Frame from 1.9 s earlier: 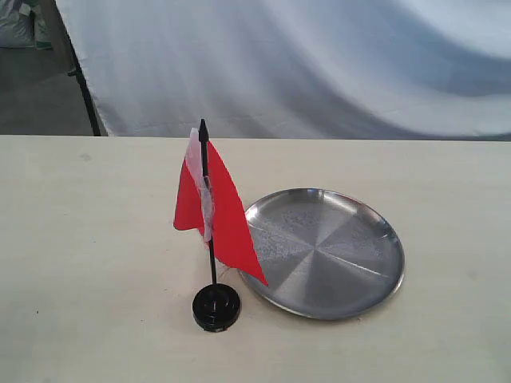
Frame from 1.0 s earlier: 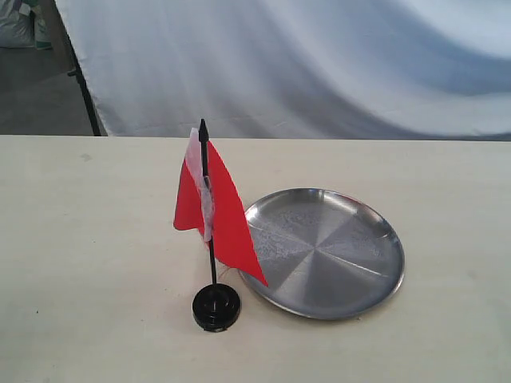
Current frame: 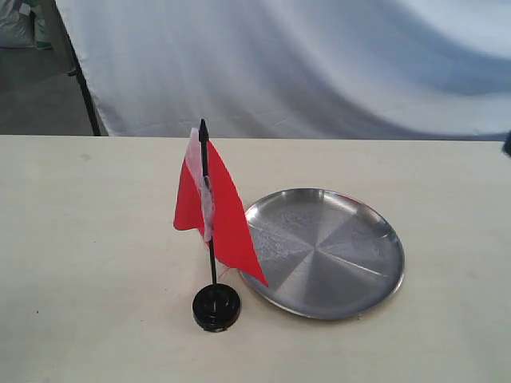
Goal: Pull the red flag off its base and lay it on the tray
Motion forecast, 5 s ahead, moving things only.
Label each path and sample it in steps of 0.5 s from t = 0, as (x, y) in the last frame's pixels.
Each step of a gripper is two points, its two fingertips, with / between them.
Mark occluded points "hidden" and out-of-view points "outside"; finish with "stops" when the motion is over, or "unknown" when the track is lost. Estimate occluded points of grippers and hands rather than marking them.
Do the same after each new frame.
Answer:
red flag on black pole: (212, 207) (212, 207) (211, 206) (211, 206) (210, 203) (209, 199) (209, 195) (208, 192) (208, 194) (208, 195) (198, 192)
robot's right gripper: outside (327, 249)/(327, 249) (236, 321)/(236, 321) (205, 315)/(227, 289) (202, 289)/(224, 261) (201, 270)/(214, 252) (197, 269)/(199, 266) (196, 272)/(199, 269) (197, 277)/(199, 274) stops

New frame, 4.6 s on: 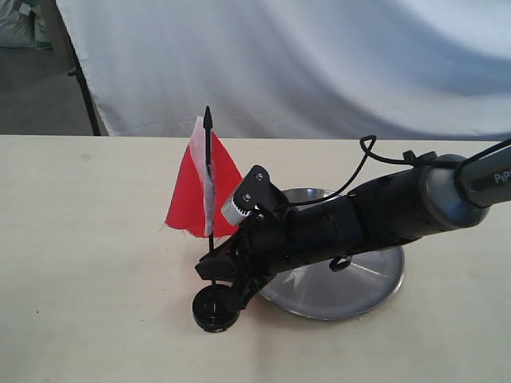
red flag on black pole: (208, 195) (195, 191) (183, 187) (168, 186) (230, 140) (321, 108) (337, 157) (335, 207) (327, 218) stops
robot's right gripper: (195, 279)/(197, 275) (193, 277)/(195, 274) (190, 274)/(192, 271) (161, 272)/(162, 269) (202, 202)/(204, 201) (278, 155)/(280, 155) (306, 199)/(309, 200) (304, 248)/(306, 249) (297, 252)/(310, 260) (284, 245)/(309, 263) (272, 246)/(292, 269)

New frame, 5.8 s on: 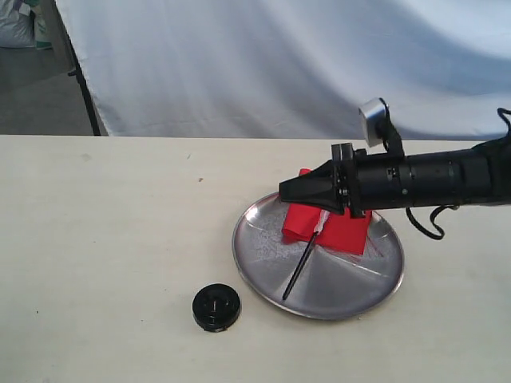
robot's right gripper: (278, 193)/(278, 193) (287, 160)/(287, 160) (301, 229)/(301, 228) (320, 293)/(321, 292) outside outside outside outside outside (466, 361)/(466, 360) outside

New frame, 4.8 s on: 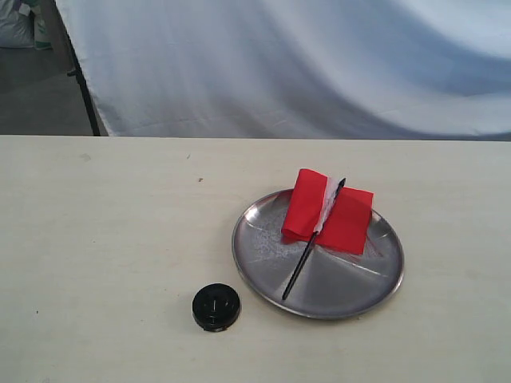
robot's right gripper: outside outside outside (504, 338)/(505, 338) outside outside outside outside stops

